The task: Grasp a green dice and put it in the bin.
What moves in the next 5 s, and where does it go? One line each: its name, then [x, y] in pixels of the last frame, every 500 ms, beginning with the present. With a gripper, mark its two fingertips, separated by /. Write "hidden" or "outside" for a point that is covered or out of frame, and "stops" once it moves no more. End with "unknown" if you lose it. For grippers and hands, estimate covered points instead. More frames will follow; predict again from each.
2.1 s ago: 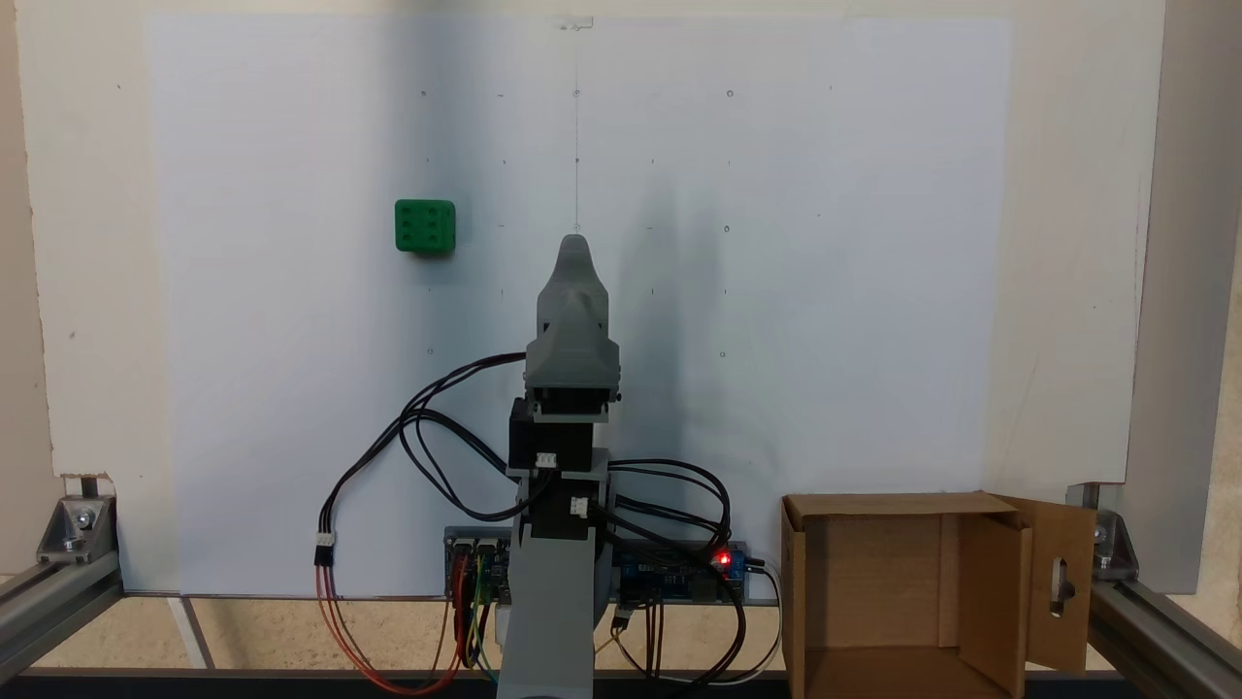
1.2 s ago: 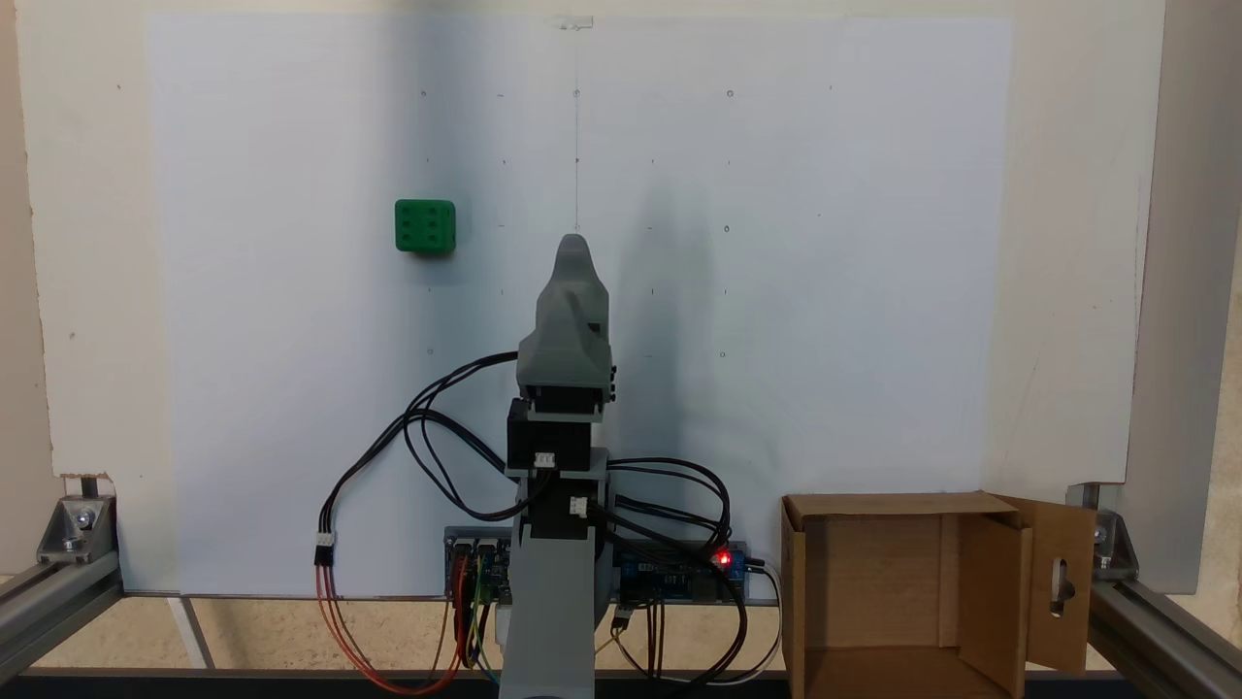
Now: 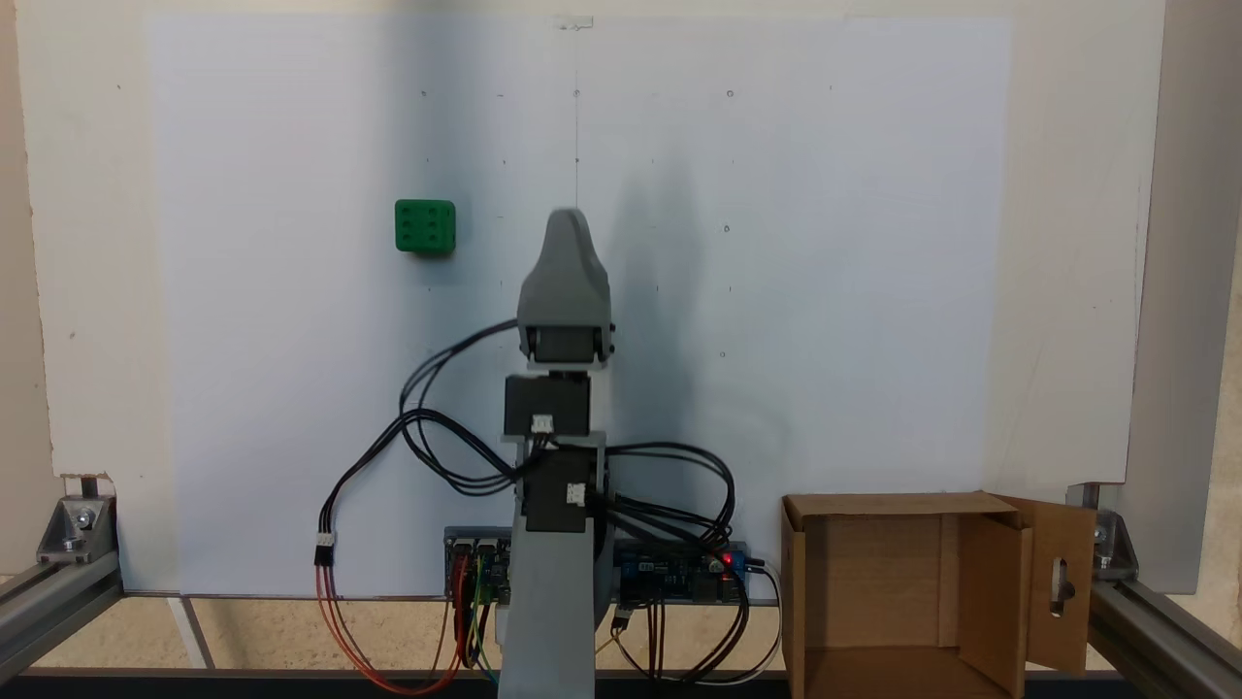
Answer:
gripper: [540, 240]/[554, 223] [513, 112]/[532, 155] [410, 150]/[445, 230] [352, 129]/[379, 220] [366, 117]/[375, 207] [366, 136]/[376, 224] [370, 141]/[381, 222] [368, 134]/[380, 212] [397, 142]/[400, 220] stops

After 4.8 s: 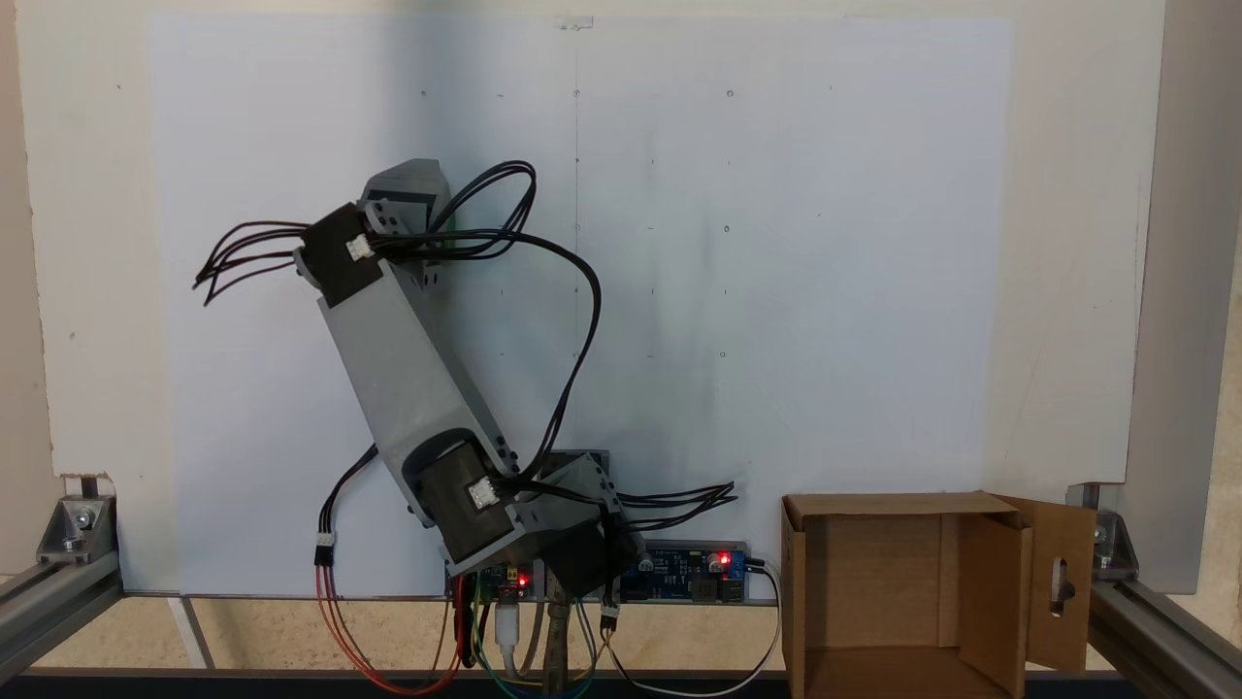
green dice: [425, 225] [425, 225] [427, 225] [482, 228] [584, 231] [847, 411] [892, 565] [893, 574] [928, 548] stops
gripper: [395, 141]/[398, 215] [398, 149]/[400, 209] [401, 168]/[401, 205] [390, 163]/[389, 203] [576, 128]/[555, 161] [952, 332]/[914, 348] [1007, 606]/[965, 608] [982, 576]/[941, 583] [1127, 607]/[1039, 601] [1058, 148]/[979, 187] [561, 127]/[568, 178]

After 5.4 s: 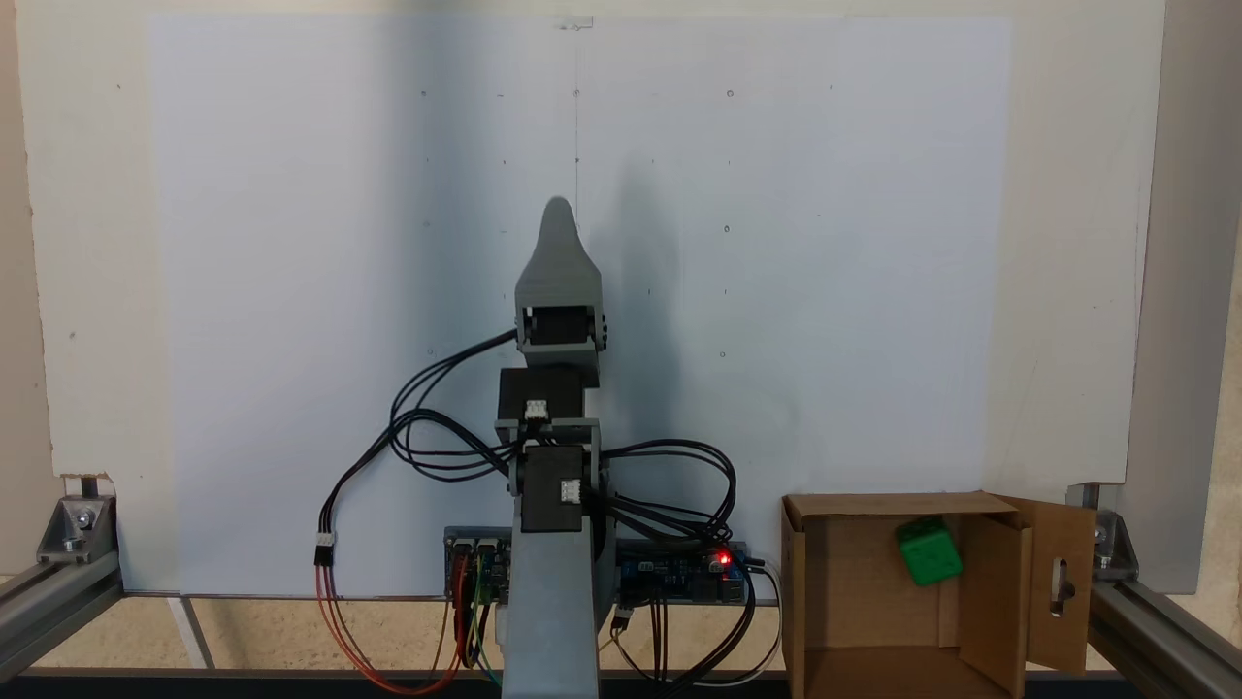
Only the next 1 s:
gripper: [534, 181]/[546, 214] [528, 232]/[540, 222] [528, 335]/[538, 284]

